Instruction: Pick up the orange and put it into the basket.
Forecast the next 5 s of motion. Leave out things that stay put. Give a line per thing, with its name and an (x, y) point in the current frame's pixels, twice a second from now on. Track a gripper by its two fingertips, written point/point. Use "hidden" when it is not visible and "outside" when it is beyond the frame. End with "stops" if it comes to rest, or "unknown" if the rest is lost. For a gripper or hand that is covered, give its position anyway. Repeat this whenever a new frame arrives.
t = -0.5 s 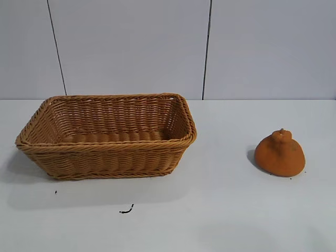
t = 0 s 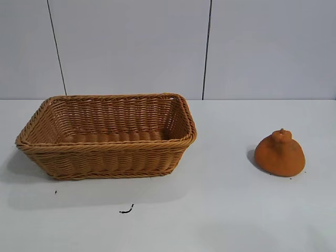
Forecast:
orange with knobbed top: (280, 154) (280, 154) (280, 154) (280, 154) (280, 154) (280, 154) (284, 140) (270, 78) (222, 43) (154, 84) (131, 123)
black robot gripper: outside outside outside (304, 82)/(335, 89) (271, 121)/(317, 128) (268, 152)/(313, 157) (285, 147)/(306, 142) (274, 86)/(288, 77) (225, 52)/(240, 42) (158, 94)/(171, 84) (121, 119)/(151, 111)

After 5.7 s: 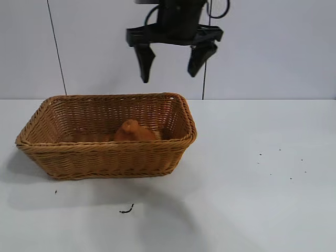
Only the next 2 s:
black robot gripper: (145, 82)/(192, 77) (244, 69)/(291, 71) (267, 74)/(314, 79) (306, 94)/(335, 100) outside

